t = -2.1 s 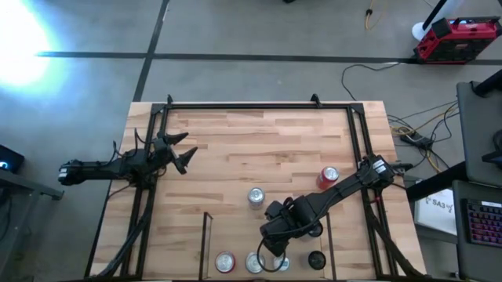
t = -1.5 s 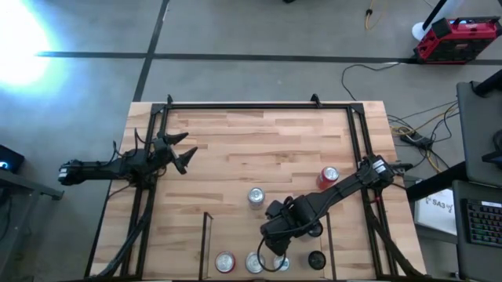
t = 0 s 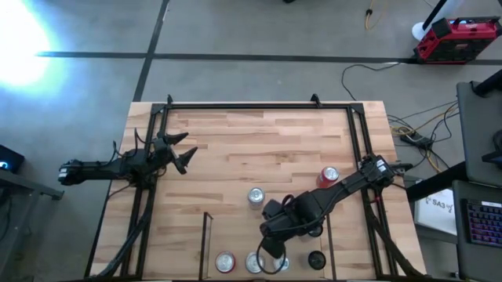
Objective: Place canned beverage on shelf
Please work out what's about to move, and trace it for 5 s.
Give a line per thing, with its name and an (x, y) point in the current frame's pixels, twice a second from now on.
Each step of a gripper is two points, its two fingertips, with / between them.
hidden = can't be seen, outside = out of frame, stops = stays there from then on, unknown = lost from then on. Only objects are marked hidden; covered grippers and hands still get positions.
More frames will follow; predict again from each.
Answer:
silver can: (256, 198) (256, 198) hidden (256, 198) (256, 198) (259, 201) (261, 210) (262, 221) (262, 223) hidden hidden
robot's right gripper: (272, 243)/(284, 225) (258, 219)/(274, 206) (244, 195)/(261, 186) (245, 198)/(264, 191) (247, 201)/(263, 195) (250, 203)/(265, 198) (254, 217)/(269, 209) (258, 226)/(271, 216) (255, 228)/(267, 215) (254, 232)/(266, 219) (254, 238)/(266, 224)

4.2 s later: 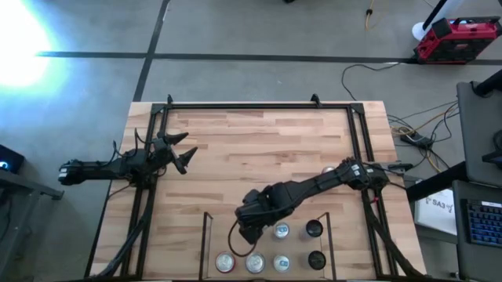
silver can: (261, 223) hidden hidden hidden hidden hidden (254, 233) stops
robot's right gripper: (254, 230)/(266, 217) (254, 235)/(266, 221) (254, 240)/(265, 225) (250, 241)/(261, 226) (250, 242)/(259, 226) (248, 244)/(259, 226) (246, 243)/(257, 225) (239, 226)/(252, 210) (250, 190)/(268, 181) (251, 156)/(269, 147) (275, 149)/(287, 136)

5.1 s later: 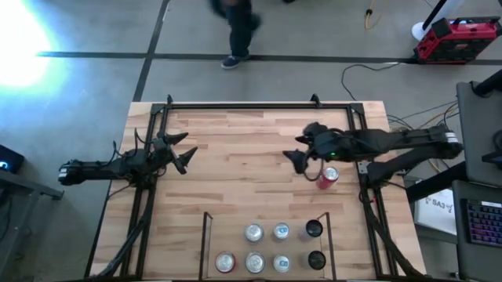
red can: (327, 178) (327, 178) (327, 178) (321, 178) (316, 178) (293, 174) (273, 175) (265, 178) (258, 182) (253, 185) (252, 187)
robot's right gripper: (283, 151)/(294, 139) (311, 166)/(322, 158) (323, 176)/(340, 173) (317, 181)/(335, 177) (311, 180)/(325, 179) (287, 177)/(302, 171) (267, 179)/(279, 169) (255, 187)/(264, 174) (253, 193)/(257, 177) (257, 195)/(254, 178) (257, 196)/(247, 181)

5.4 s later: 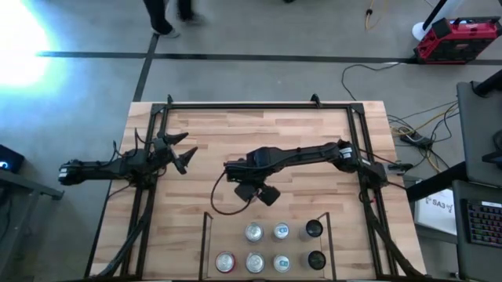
robot's right gripper: (256, 196)/(243, 184) (259, 197)/(246, 187) (259, 200)/(245, 187) (259, 197)/(244, 181) (253, 185)/(242, 163) (273, 179)/(266, 154) (296, 171)/(296, 147) (311, 170)/(308, 145) (319, 178)/(317, 156) stops

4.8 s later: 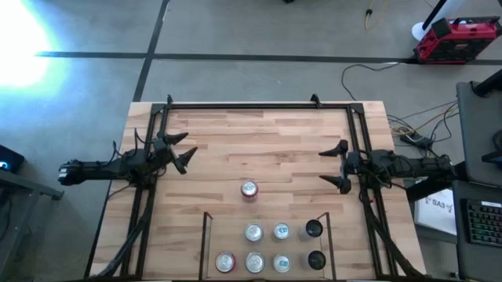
robot's left gripper: (189, 134)/(198, 147) (189, 134)/(198, 147) (189, 134)/(198, 147) (191, 138)/(198, 144) (194, 140)/(204, 140) (200, 159)/(219, 158) (219, 174)/(240, 175) (236, 185)/(257, 187) (242, 191)/(262, 190) (241, 193)/(260, 189) (243, 192)/(258, 190)

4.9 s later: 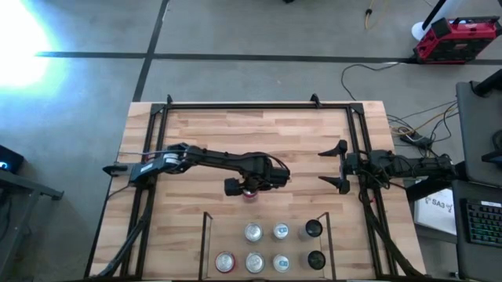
red can: (249, 191) (248, 198) (235, 208) (217, 224) (217, 230) (221, 235) stops
robot's left gripper: (242, 192)/(258, 189) (242, 192)/(258, 191) (228, 206)/(245, 202) (209, 224)/(227, 221) (210, 229)/(228, 228) (213, 233)/(231, 232) (212, 234)/(230, 232) (214, 233)/(231, 231) (213, 235)/(232, 231) stops

